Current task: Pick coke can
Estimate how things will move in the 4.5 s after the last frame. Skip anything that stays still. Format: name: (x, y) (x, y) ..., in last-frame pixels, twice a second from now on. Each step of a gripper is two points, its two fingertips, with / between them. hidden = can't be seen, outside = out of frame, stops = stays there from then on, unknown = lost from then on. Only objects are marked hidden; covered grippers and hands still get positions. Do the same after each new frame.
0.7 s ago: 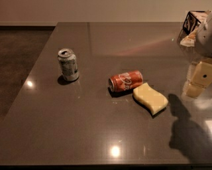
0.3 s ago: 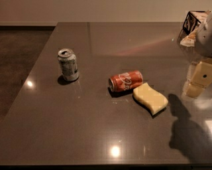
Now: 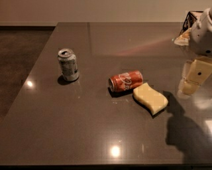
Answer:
red coke can: (126, 81) (126, 81) (126, 81) (126, 81) (126, 81) (126, 81) (126, 79) (126, 75) (118, 66) (111, 59)
robot gripper: (183, 97)/(176, 42) (164, 95)/(153, 46) (147, 96)/(133, 52) (131, 98)/(116, 58) (125, 101)/(110, 63) (122, 101)/(109, 67) (121, 93)/(114, 71) (120, 86)/(116, 70) (113, 77)/(108, 60) (106, 70)/(101, 53)

